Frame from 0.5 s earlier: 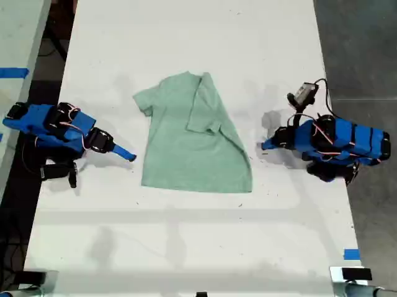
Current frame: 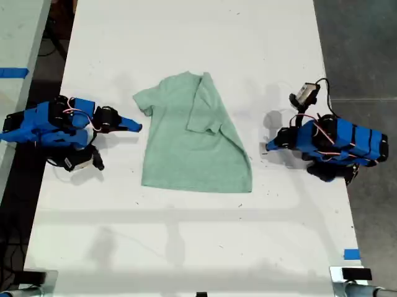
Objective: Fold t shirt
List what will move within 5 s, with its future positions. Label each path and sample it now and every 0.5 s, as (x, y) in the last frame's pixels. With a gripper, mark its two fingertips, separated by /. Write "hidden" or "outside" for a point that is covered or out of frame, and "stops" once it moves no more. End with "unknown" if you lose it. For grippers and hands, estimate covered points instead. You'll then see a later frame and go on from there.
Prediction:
robot's left gripper: (141, 131)/(141, 131) (139, 101)/(147, 100) (135, 92)/(147, 91) (135, 86)/(136, 86) (181, 106)/(186, 106) (169, 97)/(169, 97) (139, 147)/(139, 147) stops

